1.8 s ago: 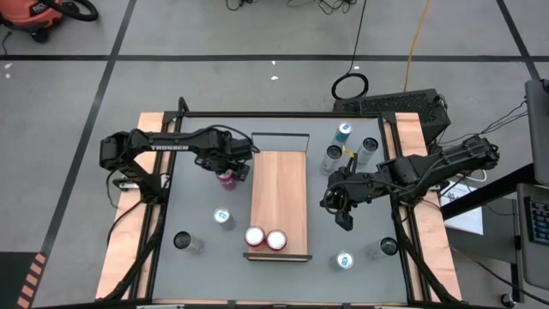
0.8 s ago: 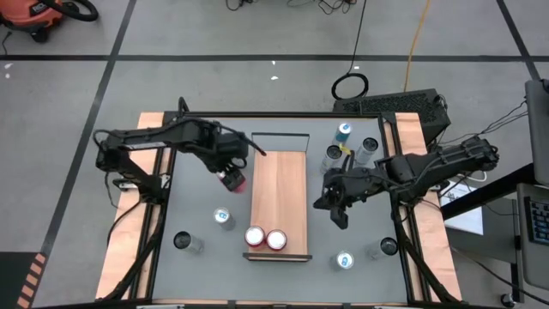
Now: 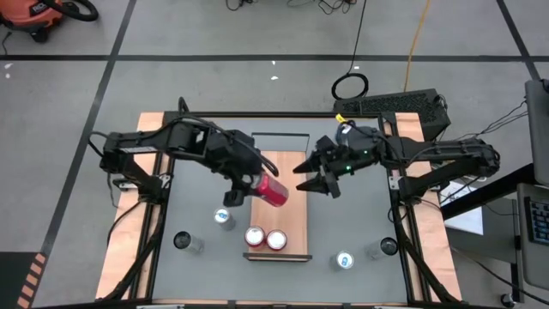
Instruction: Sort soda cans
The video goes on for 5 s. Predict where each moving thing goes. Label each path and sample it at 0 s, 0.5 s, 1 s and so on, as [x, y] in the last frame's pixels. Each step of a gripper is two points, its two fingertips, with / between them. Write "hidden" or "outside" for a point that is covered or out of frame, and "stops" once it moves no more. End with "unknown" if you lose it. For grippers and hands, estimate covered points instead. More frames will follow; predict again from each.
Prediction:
red soda can: [271, 190] [283, 197] [285, 198] [288, 199] [289, 199] [290, 199] [299, 205] [310, 212] [321, 220] [312, 226] [307, 228]
robot's left gripper: [263, 174]/[260, 193] [277, 180]/[272, 199] [280, 181]/[276, 200] [282, 182]/[277, 201] [285, 182]/[279, 202] [285, 180]/[280, 200] [281, 167]/[282, 195] [264, 162]/[271, 186] [263, 168]/[273, 191] [274, 178]/[286, 201] [284, 190]/[296, 213]
robot's right gripper: [295, 187]/[293, 173] [286, 195]/[282, 179] [286, 206]/[280, 191] [287, 208]/[282, 197] [288, 209]/[282, 198] [286, 207]/[281, 197] [292, 206]/[285, 196] [314, 214]/[306, 202] [321, 230]/[313, 215] [310, 234]/[306, 218] [301, 240]/[298, 225]

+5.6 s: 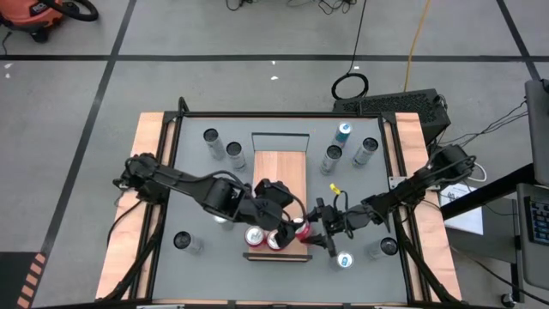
robot's left gripper: [291, 201]/[303, 224] [288, 196]/[301, 217] [282, 196]/[295, 216] [283, 203]/[297, 223] [287, 206]/[300, 225] [290, 207]/[303, 226] [290, 209]/[306, 225] [290, 214]/[308, 227] [288, 213]/[306, 224] [290, 216]/[304, 224] [288, 220]/[302, 227]

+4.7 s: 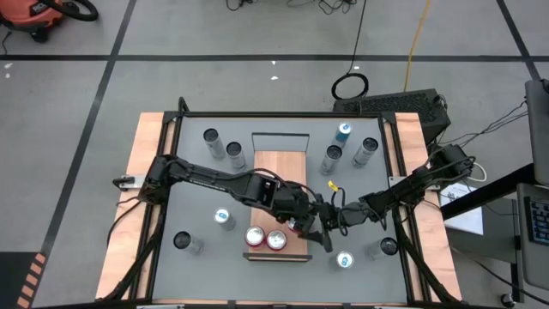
robot's left gripper: [290, 218]/[304, 225] [285, 219]/[299, 227] [287, 220]/[301, 228] [287, 219]/[303, 228] [291, 216]/[308, 226] [298, 207]/[314, 219] [285, 227]/[298, 247] [274, 219]/[281, 233] [270, 232]/[276, 245] [275, 231]/[280, 244] [273, 234]/[277, 247]
robot's right gripper: [297, 235]/[295, 217] [299, 240]/[296, 221] [308, 238]/[305, 220] [307, 234]/[306, 225] [313, 237]/[313, 233] [314, 218]/[314, 217] [320, 212]/[320, 211] [315, 207]/[315, 207] [304, 220]/[304, 220] [299, 220]/[299, 220] [297, 221]/[297, 221]

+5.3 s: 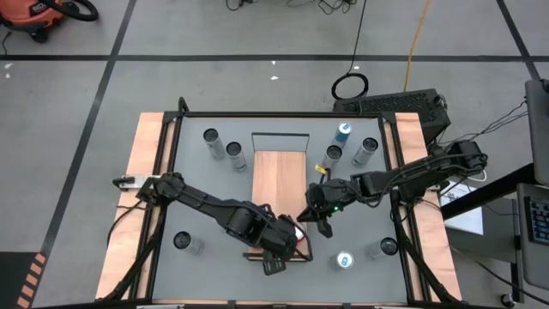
robot's left gripper: [275, 236]/[278, 249] [276, 231]/[280, 244] [275, 227]/[281, 240] [273, 228]/[278, 242] [278, 230]/[281, 244] [275, 233]/[277, 245] [274, 241]/[274, 241] [276, 239]/[276, 239] [275, 242]/[275, 243] [277, 238]/[277, 238] [278, 235]/[278, 236]
robot's right gripper: [297, 220]/[297, 220] [300, 228]/[300, 228] [302, 231]/[302, 231] [314, 235]/[314, 235] stops

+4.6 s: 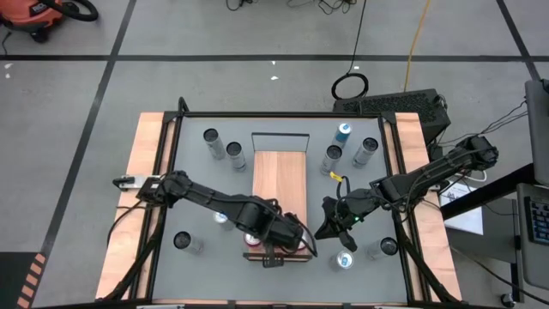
robot's left gripper: [278, 236]/[278, 237] [278, 236]/[278, 236] [276, 238]/[276, 238] [272, 238]/[272, 238] [268, 231]/[269, 231] [268, 227]/[268, 227] [260, 228]/[260, 229] [253, 195]/[253, 195] [233, 135]/[233, 135] [216, 126]/[216, 126] [205, 158]/[205, 158]
robot's right gripper: [315, 238]/[315, 238] [313, 238]/[313, 238] [308, 242]/[308, 242] [303, 239]/[303, 239] [301, 240]/[301, 240] [300, 238]/[300, 238] [301, 237]/[301, 237] [313, 228]/[313, 228] [315, 214]/[315, 214] [312, 193]/[312, 193] [312, 185]/[312, 185]

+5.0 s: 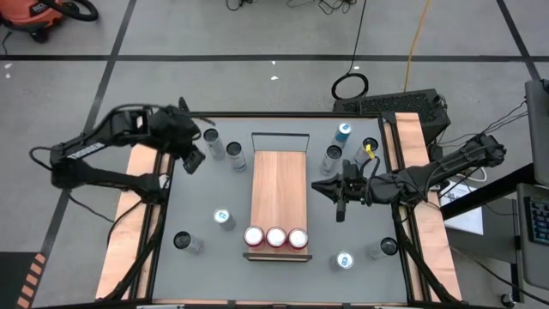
robot's left gripper: [205, 158]/[205, 158] [205, 188]/[210, 196] [198, 197]/[210, 208] [202, 203]/[215, 212] [185, 221]/[198, 230] [168, 229]/[185, 236] [170, 228]/[192, 239] [173, 231]/[194, 243] [172, 234]/[192, 247] [175, 234]/[194, 247] [176, 238]/[189, 247]
robot's right gripper: [312, 185]/[312, 185] [317, 183]/[317, 183] [326, 175]/[326, 175] [325, 174]/[325, 174] [322, 176]/[322, 176] [318, 180]/[318, 180] stops

